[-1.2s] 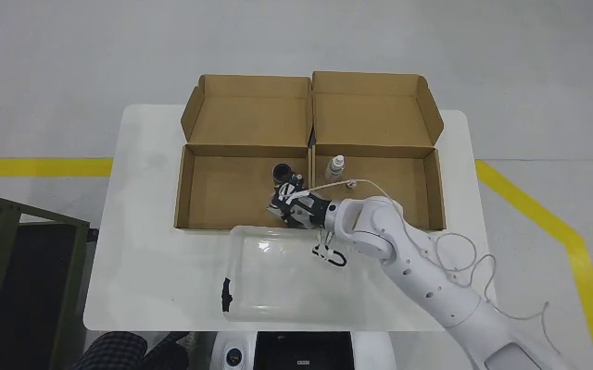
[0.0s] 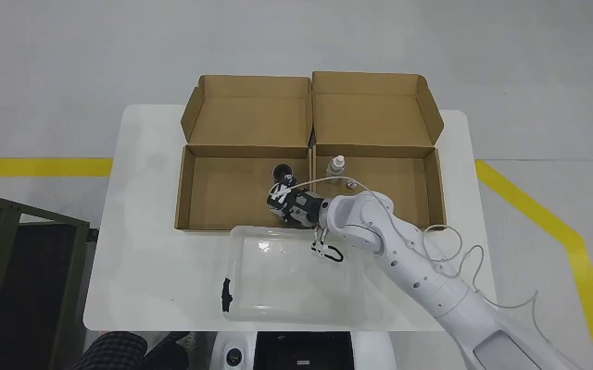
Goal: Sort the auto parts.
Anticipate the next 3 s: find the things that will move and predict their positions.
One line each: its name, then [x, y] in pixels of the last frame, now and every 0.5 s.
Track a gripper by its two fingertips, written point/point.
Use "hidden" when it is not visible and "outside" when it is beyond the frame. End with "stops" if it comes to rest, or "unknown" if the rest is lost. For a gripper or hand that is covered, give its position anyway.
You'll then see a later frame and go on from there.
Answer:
robot's right gripper: [271, 211]/[280, 194] [267, 213]/[278, 190] [269, 214]/[282, 187] [321, 211]/[340, 182] [369, 226]/[410, 181] [410, 237]/[463, 194] [420, 234]/[478, 195]

